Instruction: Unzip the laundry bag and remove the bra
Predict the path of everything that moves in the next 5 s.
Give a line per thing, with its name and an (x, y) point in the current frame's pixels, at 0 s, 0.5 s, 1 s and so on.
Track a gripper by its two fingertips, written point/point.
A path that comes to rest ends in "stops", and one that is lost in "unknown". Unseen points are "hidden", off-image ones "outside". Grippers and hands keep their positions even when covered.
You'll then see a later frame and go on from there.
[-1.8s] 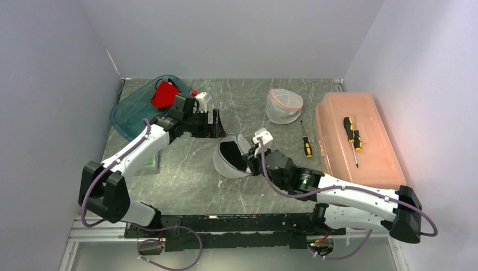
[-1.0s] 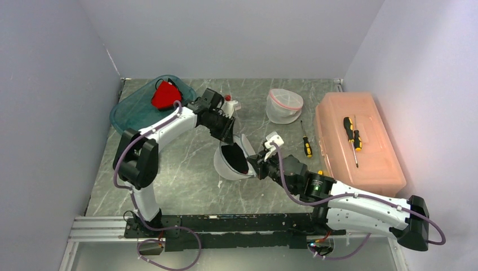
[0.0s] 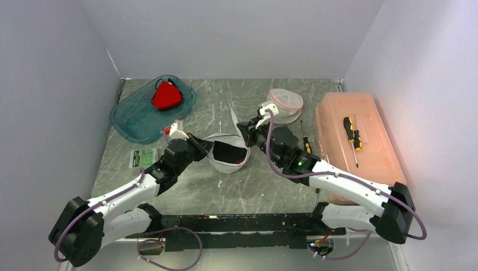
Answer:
white mesh laundry bag with grey trim: (229, 148) (235, 156) (235, 155) (232, 154) (231, 153) (231, 154) (233, 150) (240, 144) (248, 152) (249, 153) (243, 148)
black bra: (229, 153) (232, 162) (229, 157) (227, 154) (226, 153) (227, 153) (231, 149) (240, 144) (248, 154) (249, 154) (242, 147)
dark red bra: (232, 157) (235, 166) hidden hidden hidden hidden hidden hidden hidden hidden hidden
robot's left gripper: (213, 142)/(213, 142) (215, 150)/(215, 150) (211, 151)/(211, 151) (203, 161)/(217, 154) (199, 143)/(216, 140) (210, 149)/(216, 149) (213, 147)/(213, 147) (214, 145)/(219, 144) (215, 151)/(229, 148) (226, 152)/(235, 151) (226, 132)/(226, 132)
robot's right gripper: (238, 123)/(238, 123) (258, 146)/(259, 146) (259, 145)/(277, 143) (244, 148)/(261, 145) (240, 152)/(257, 150) (243, 148)/(256, 149) (250, 142)/(250, 142) (255, 144)/(255, 144) (260, 146)/(260, 146) (262, 154)/(262, 154) (258, 139)/(259, 139)

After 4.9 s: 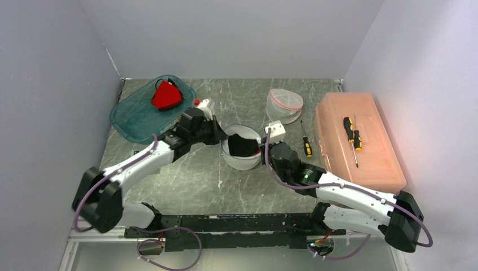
white mesh laundry bag with grey trim: (243, 147) (240, 153) (242, 154) (245, 156) stops
black bra: (243, 146) (238, 152) (240, 153) (242, 155) (243, 159) stops
robot's left gripper: (228, 136)/(228, 136) (217, 153)/(217, 153) (221, 155)/(221, 155) (226, 158)/(226, 158) (225, 162)/(225, 162) (226, 166)/(226, 166) (226, 171)/(226, 171) (229, 171)/(229, 171) stops
robot's right gripper: (260, 144)/(260, 144) (260, 146)/(260, 146) (254, 158)/(269, 153) (245, 154)/(250, 153) (249, 173)/(254, 171) (249, 163)/(261, 159) (247, 151)/(259, 149) (250, 160)/(262, 159) (255, 158)/(268, 158) (249, 150)/(261, 149) (248, 151)/(258, 150)

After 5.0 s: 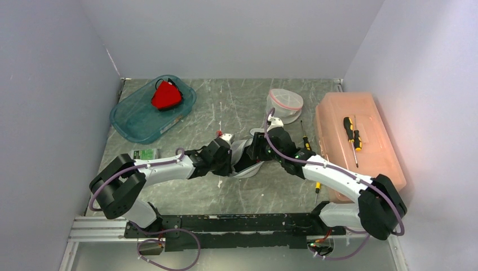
white mesh laundry bag with grey trim: (249, 155) (249, 155) (248, 156) (248, 159) (249, 159) (258, 158) stops
black bra: (246, 159) (246, 159) (245, 159) (244, 159) (246, 155) (249, 147) (248, 138) (241, 132) (237, 130) (235, 127) (218, 106)
robot's left gripper: (231, 171)/(231, 171) (231, 171)/(231, 171) (229, 162)/(229, 162) (229, 152)/(229, 152) (223, 160)/(227, 160) (210, 150)/(227, 148) (206, 131)/(223, 132) (222, 123)/(227, 128) (230, 127)/(231, 130) (235, 132)/(235, 132) (221, 111)/(221, 111)
robot's right gripper: (248, 151)/(258, 150) (250, 149)/(253, 149) (249, 153)/(249, 153) (250, 154)/(250, 154) (256, 148)/(257, 148) (262, 138)/(262, 138) (264, 129)/(265, 129) (258, 120)/(258, 120) (252, 121)/(253, 121) (250, 121)/(254, 121) (256, 133)/(271, 127)

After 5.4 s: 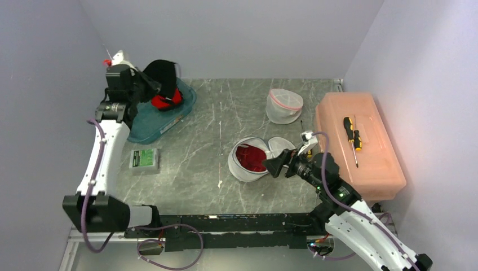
black bra: (161, 79) (146, 94) (143, 104) (145, 113) stops
robot's left gripper: (158, 85)/(159, 85) (145, 100)/(146, 100) (141, 108)/(141, 108) (144, 118)/(144, 118) (145, 122)/(149, 115) (133, 122)/(141, 106) (146, 123)/(146, 122) (146, 118)/(149, 113) (211, 139)/(227, 136) (221, 154)/(237, 153) (222, 151)/(239, 150)

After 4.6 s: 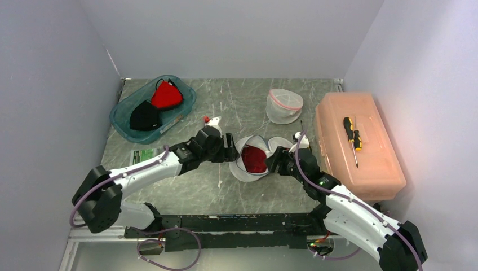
robot's left gripper: (223, 155)/(238, 154) (224, 149)/(240, 149) (238, 161)/(240, 161) (238, 166)/(239, 166) (239, 169)/(239, 169) stops
robot's right gripper: (265, 160)/(278, 161) (268, 160)/(272, 160) (267, 163)/(278, 163) (252, 156)/(266, 155) (256, 169)/(272, 169) (255, 167)/(271, 169) (260, 162)/(260, 162) (252, 167)/(252, 167) (250, 161)/(263, 157) (252, 166)/(266, 164) (251, 167)/(259, 166)

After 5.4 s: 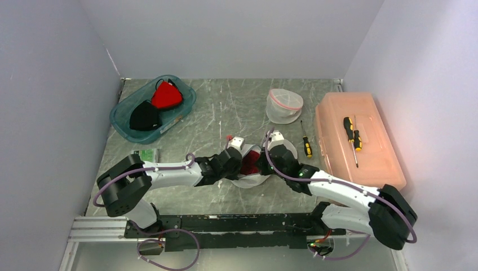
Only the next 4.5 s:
white mesh laundry bag with grey trim: (261, 163) (260, 162) (255, 164) (254, 167) (256, 168) (254, 170) (263, 174) (267, 176) stops
dark red bra: (252, 163) (251, 162) (250, 157) (251, 156) (253, 152) (250, 149) (253, 141) (255, 138) (254, 144) (252, 169)
robot's left gripper: (238, 171)/(238, 171) (239, 162)/(239, 162) (232, 158)/(232, 158) (231, 167)/(231, 167) (233, 166)/(233, 166) (234, 163)/(239, 163) (236, 167)/(239, 168) (221, 160)/(235, 162) (224, 151)/(236, 150) (220, 162)/(233, 158)
robot's right gripper: (255, 162)/(255, 162) (253, 164)/(254, 164) (254, 158)/(254, 158) (259, 154)/(259, 154) (263, 146)/(264, 146) (259, 143)/(260, 143) (267, 129)/(267, 129) (265, 127)/(266, 127) (263, 132)/(263, 131) (259, 166)/(259, 166)

